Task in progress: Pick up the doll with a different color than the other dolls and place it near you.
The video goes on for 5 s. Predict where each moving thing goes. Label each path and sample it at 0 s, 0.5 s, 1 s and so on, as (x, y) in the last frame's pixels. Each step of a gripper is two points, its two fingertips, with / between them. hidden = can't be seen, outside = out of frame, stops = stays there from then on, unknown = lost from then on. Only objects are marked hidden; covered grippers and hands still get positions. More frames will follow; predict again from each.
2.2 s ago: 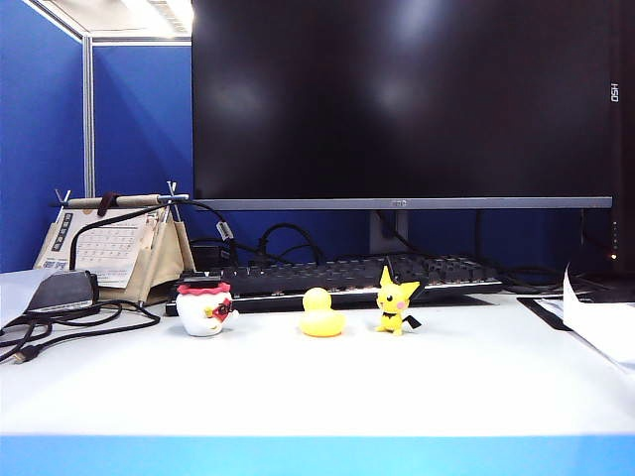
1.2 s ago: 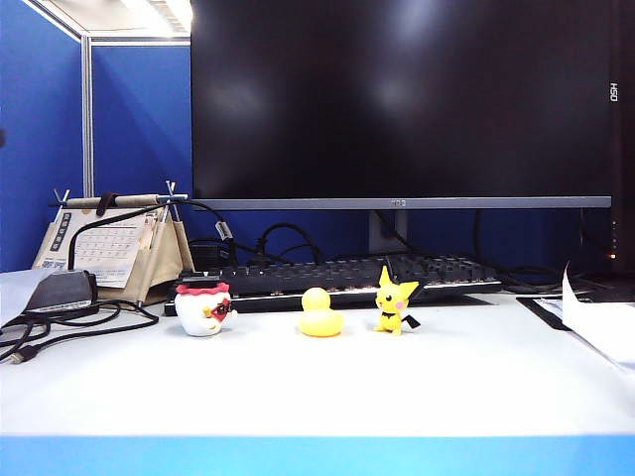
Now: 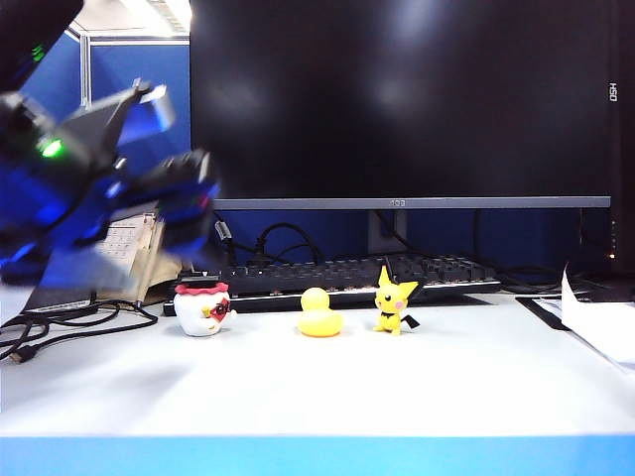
white doll with red trim, glasses and graduation cap: (204, 305) (204, 305) (204, 305) (206, 305) (211, 303) (215, 302) (220, 301) (225, 296) (234, 277) (282, 231) (288, 241)
robot's left gripper: (136, 284)/(228, 267) (102, 266)/(186, 246) (142, 318)/(222, 303) (172, 325)/(247, 310) (192, 325)/(265, 311) (200, 308)/(271, 294) (198, 310)/(269, 298) (210, 304)/(252, 297) (211, 281)/(252, 274) (249, 233)/(291, 223) (273, 263)/(325, 256)

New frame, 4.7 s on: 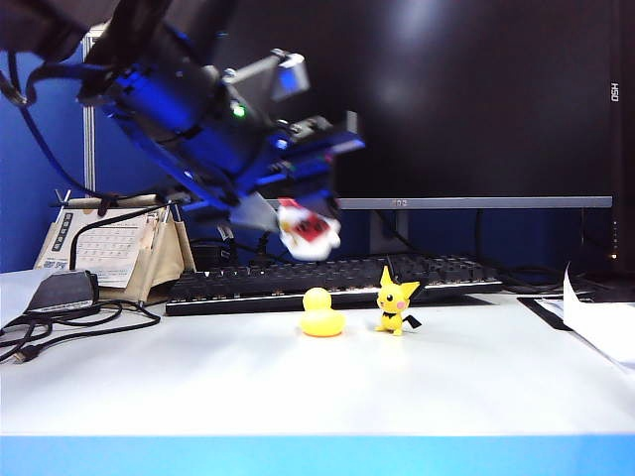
white doll with red trim, glasses and graduation cap: (309, 227) (271, 253) (240, 298) (228, 330) (225, 347) (225, 356) (231, 360) (236, 359) stops
robot's left gripper: (289, 226)/(337, 216) (245, 246)/(299, 236) (217, 318)/(281, 316) (200, 333)/(262, 329) (203, 345)/(266, 338) (204, 356)/(265, 342) (193, 367)/(284, 342) (193, 359)/(299, 330) (237, 243)/(334, 216) (173, 91)/(177, 90) outside

